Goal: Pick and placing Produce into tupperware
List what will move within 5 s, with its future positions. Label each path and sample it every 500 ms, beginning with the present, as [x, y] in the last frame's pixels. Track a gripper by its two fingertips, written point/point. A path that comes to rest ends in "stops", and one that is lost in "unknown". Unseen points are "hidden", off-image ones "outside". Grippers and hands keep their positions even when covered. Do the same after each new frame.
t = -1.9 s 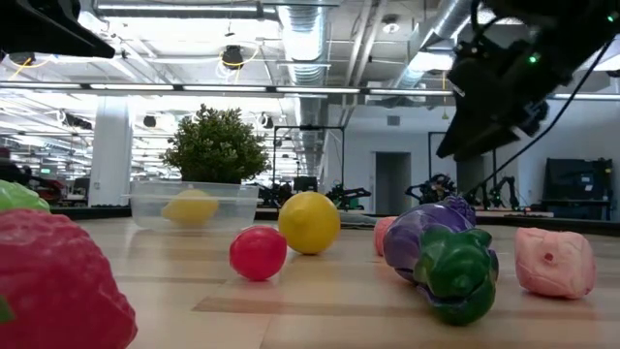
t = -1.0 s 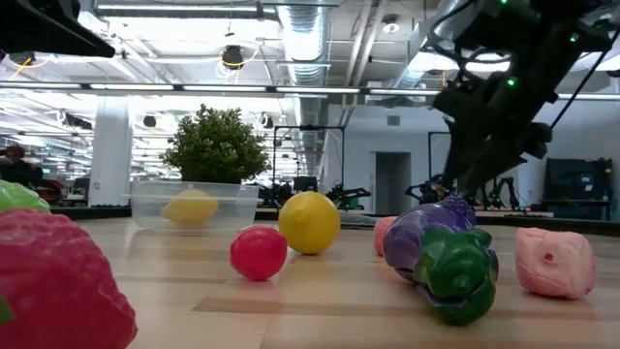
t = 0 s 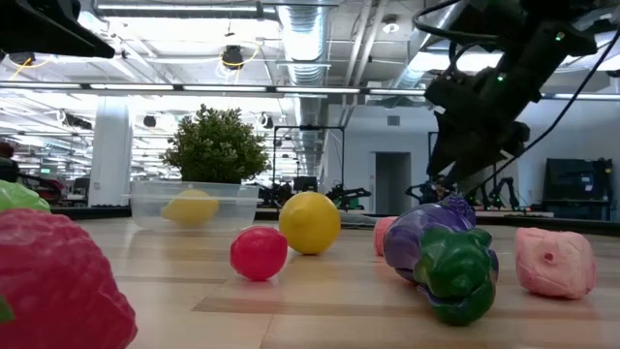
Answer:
purple toy grapes: [452, 217] [452, 217] [452, 217] [452, 217] [464, 217] [517, 219] [520, 219] [522, 219] [522, 219] [530, 220] [532, 220]
robot's right gripper: [429, 175]/[448, 183] [418, 173]/[438, 183] [430, 181]/[452, 189] [433, 184]/[461, 194] [435, 197]/[464, 205] [437, 217]/[464, 220] [453, 187]/[473, 193] [493, 191]/[516, 196] [502, 192]/[529, 196] [504, 219]/[529, 214] [513, 221]/[538, 216]

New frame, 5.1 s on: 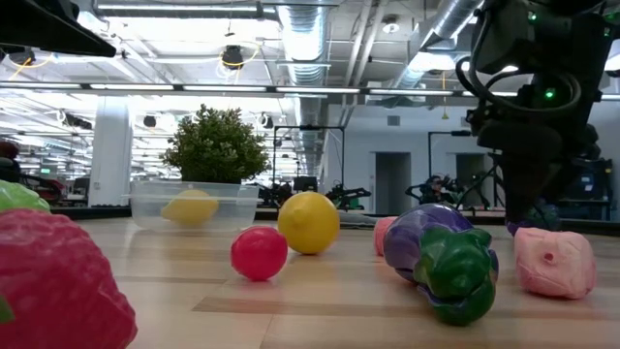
purple toy grapes: [532, 220] [532, 220] [531, 220] [522, 217] [513, 214] [485, 196] [436, 157] [370, 108] [342, 79] [258, 141] [180, 208]
robot's right gripper: [514, 221]/[539, 216] [517, 222]/[541, 218] [517, 222]/[540, 218] [517, 221]/[540, 218] [504, 218]/[525, 218] [475, 194]/[493, 198] [418, 143]/[434, 157] [357, 93]/[372, 116] [331, 65]/[345, 91] [294, 81]/[309, 104] [214, 107]/[233, 125]

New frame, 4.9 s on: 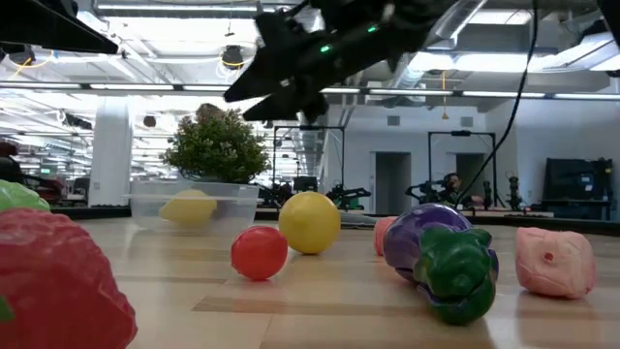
robot's left gripper: [117, 49]/[103, 46] [117, 50]/[103, 49] [117, 51]/[103, 49] [117, 52]/[103, 49] [117, 52]/[103, 49] [108, 62]/[88, 58] [75, 75]/[37, 63] [82, 71]/[46, 61] [85, 80]/[50, 76] [93, 73]/[63, 68] [101, 61]/[75, 54]
robot's right gripper: [224, 99]/[243, 118] [208, 127]/[228, 143] [210, 131]/[228, 145] [219, 150]/[234, 159] [219, 152]/[233, 158] [234, 147]/[244, 152] [303, 118]/[303, 128] [374, 124]/[371, 123] [413, 150]/[415, 141] [444, 167]/[441, 166] [444, 189]/[434, 191]

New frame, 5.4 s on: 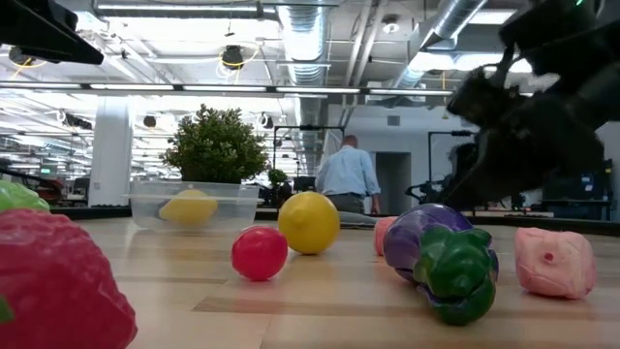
robot's right gripper: [439, 213]/[426, 215] [431, 239]/[420, 237] [427, 238]/[420, 237] [427, 238]/[420, 237] [427, 238]/[420, 237] [427, 239]/[421, 239] stops

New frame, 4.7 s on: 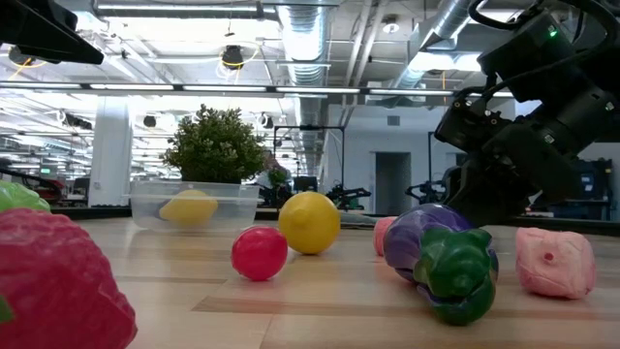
small red toy strawberry: hidden hidden hidden hidden [384, 166] [342, 120] [316, 93] [310, 84] [304, 76] [275, 135] [245, 194]
robot's right gripper: [429, 242]/[423, 242] [429, 242]/[423, 242] [427, 239]/[420, 239] [410, 216]/[404, 218] [379, 173]/[376, 178] [326, 115]/[326, 121] [306, 96]/[308, 102] [305, 95]/[308, 101] [292, 73]/[295, 81] [238, 106]/[242, 113] [204, 156]/[210, 163]

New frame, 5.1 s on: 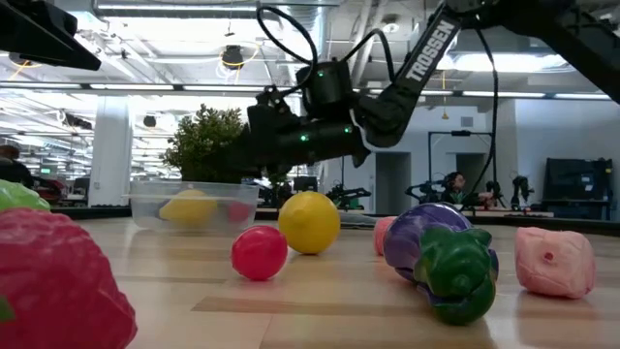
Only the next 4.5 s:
robot's left gripper: [99, 65]/[73, 57] [99, 65]/[73, 57] [99, 66]/[73, 59] [100, 65]/[73, 60] [102, 63]/[76, 59] [98, 70]/[69, 69] [92, 61]/[47, 60] [105, 82]/[36, 70] [99, 77]/[11, 50] [102, 129]/[6, 113]
robot's right gripper: [202, 160]/[208, 165] [202, 158]/[207, 164] [229, 147]/[228, 153] [299, 102]/[289, 111] [414, 104]/[401, 113] [458, 68]/[447, 71] [501, 31]/[499, 34] [523, 39]/[522, 45] [519, 47]/[519, 55] [516, 45]/[517, 53]

